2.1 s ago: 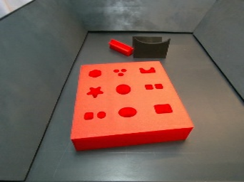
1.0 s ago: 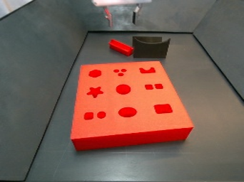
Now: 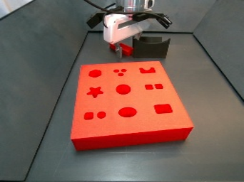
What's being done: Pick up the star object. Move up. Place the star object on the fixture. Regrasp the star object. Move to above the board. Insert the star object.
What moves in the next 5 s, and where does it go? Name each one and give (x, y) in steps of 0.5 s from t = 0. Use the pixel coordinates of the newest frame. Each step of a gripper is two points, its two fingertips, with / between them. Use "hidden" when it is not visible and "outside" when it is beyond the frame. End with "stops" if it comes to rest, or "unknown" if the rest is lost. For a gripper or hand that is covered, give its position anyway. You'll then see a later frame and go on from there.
red star-shaped peg: (121, 48) (121, 48) (119, 49) (119, 49) (120, 46) (120, 34) (120, 20) (122, 7) (130, 0) (143, 0) (152, 0)
gripper: (135, 50)/(121, 57) (132, 49)/(119, 57) (129, 51)/(123, 55) (127, 52)/(122, 55) (129, 49)/(123, 52) (129, 38)/(123, 41) (130, 24)/(124, 27) (130, 8)/(123, 10) (140, 0)/(131, 2) outside/(140, 1) outside/(147, 1)

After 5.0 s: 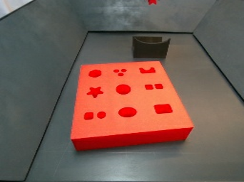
red star-shaped peg: (152, 0) (154, 2) (153, 3) (152, 9) (151, 14) (150, 29) (150, 41) stops
gripper: outside/(147, 1) (161, 4)/(149, 5) (161, 5)/(149, 6) (162, 5)/(150, 5) (159, 15)/(148, 15) (158, 35)/(147, 34) (158, 41)/(148, 41) (166, 36)/(143, 35) (170, 19)/(145, 19) (175, 3)/(147, 0) (175, 2)/outside

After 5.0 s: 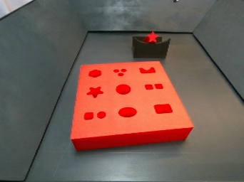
red star-shaped peg: (150, 41) (150, 41) (150, 41) (150, 41) (150, 41) (150, 41) (150, 41) (150, 41) (149, 40) (151, 14) hidden
gripper: (175, 2)/outside (174, 2)/outside (172, 1)/outside outside outside (168, 3)/(142, 1) (163, 22)/(139, 21) (161, 36)/(139, 36) (155, 36)/(145, 36) (157, 15)/(147, 16) outside

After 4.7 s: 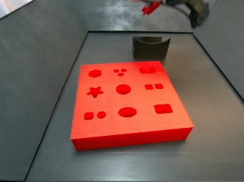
red star-shaped peg: (152, 6) hidden hidden hidden hidden hidden (105, 2) (103, 12) (98, 29) (95, 47) (91, 65)
gripper: (158, 6)/(148, 7) outside outside outside outside outside outside (113, 4)/(91, 2) (111, 17)/(91, 14) (105, 50)/(87, 47) (100, 65)/(83, 61)

